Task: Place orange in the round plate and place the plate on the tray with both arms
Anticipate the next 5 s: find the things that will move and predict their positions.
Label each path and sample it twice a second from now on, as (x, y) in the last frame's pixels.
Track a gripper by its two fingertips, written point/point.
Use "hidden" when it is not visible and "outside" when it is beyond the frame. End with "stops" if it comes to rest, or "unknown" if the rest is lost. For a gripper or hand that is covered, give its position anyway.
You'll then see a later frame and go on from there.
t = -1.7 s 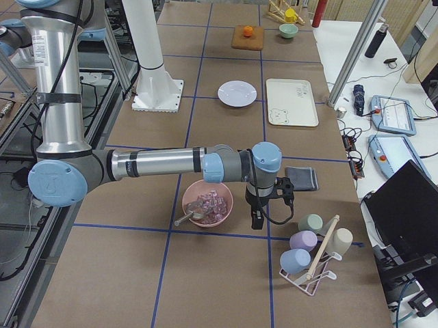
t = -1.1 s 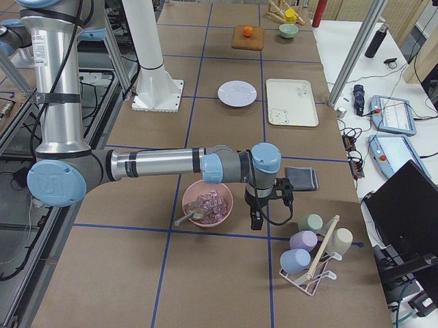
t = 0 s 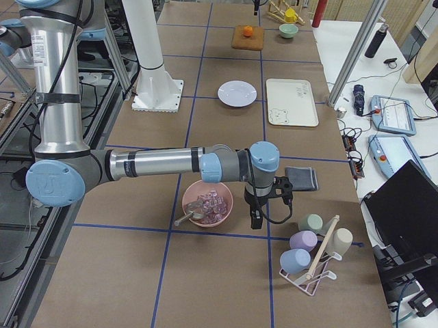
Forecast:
orange: (248, 31) (248, 31) (248, 31) (248, 31) (248, 31) (253, 33) (259, 36) (247, 64) (238, 84) (237, 89) (236, 93)
robot's left gripper: (256, 10)/(255, 17) (254, 20)/(254, 27) (252, 25)/(251, 31) (250, 27)/(249, 34) (248, 29)/(247, 36) (248, 33)/(247, 37) (259, 38)/(259, 44) (243, 67)/(246, 74) (237, 86)/(240, 93) (235, 90)/(238, 97) (237, 84)/(241, 92)
robot's right gripper: (251, 204)/(254, 226) (252, 197)/(253, 220) (252, 196)/(253, 218) (252, 196)/(253, 218) (252, 196)/(252, 218) (252, 195)/(252, 218) (253, 191)/(254, 214) (253, 190)/(254, 212) (253, 188)/(255, 211) (254, 184)/(256, 206) (260, 156)/(262, 177)

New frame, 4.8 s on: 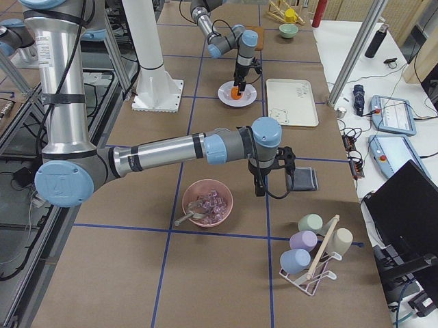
orange: (236, 93) (236, 93) (236, 93) (236, 93) (236, 93) (236, 93) (237, 91) (238, 89) (241, 87) (259, 87) (277, 87)
round white plate: (237, 94) (237, 94) (237, 94) (237, 94) (237, 94) (237, 94) (238, 92) (239, 90) (241, 89) (258, 89) (275, 89)
robot's left gripper: (235, 88)/(239, 96) (247, 67)/(251, 74) (260, 46)/(264, 53) (263, 40)/(267, 47) (263, 40)/(268, 47) (263, 40)/(268, 47) (263, 41)/(268, 48) (263, 41)/(267, 48) (262, 41)/(267, 48) (264, 36)/(269, 43) (264, 30)/(269, 37)
robot's right gripper: (256, 170)/(258, 192) (263, 133)/(263, 151) (258, 109)/(256, 126) (250, 98)/(247, 114) (242, 94)/(238, 110) (240, 95)/(237, 110) (239, 95)/(235, 109) (238, 94)/(234, 108) (239, 91)/(236, 100) (244, 90)/(244, 91) (267, 92)/(266, 94)

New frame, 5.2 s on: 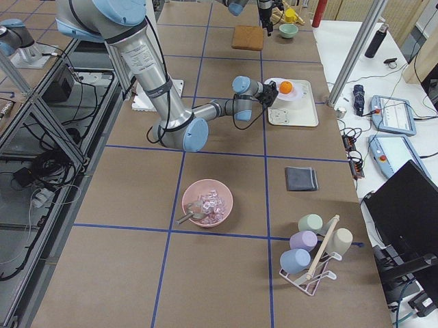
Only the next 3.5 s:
orange: (285, 87) (291, 91) stops
round white plate: (283, 90) (288, 94) (290, 97) stops
robot's left gripper: (264, 29)/(269, 37) (264, 28)/(269, 36) (264, 28)/(269, 35) (264, 20)/(269, 27) (259, 5)/(259, 12) outside/(255, 6) outside/(253, 1) outside
robot's right gripper: (276, 95)/(276, 97) (284, 99)/(283, 101) (284, 102)/(279, 112) (281, 122)/(278, 136) (263, 170)/(267, 187) (246, 205)/(253, 227) (245, 212)/(250, 236) (243, 214)/(247, 238)

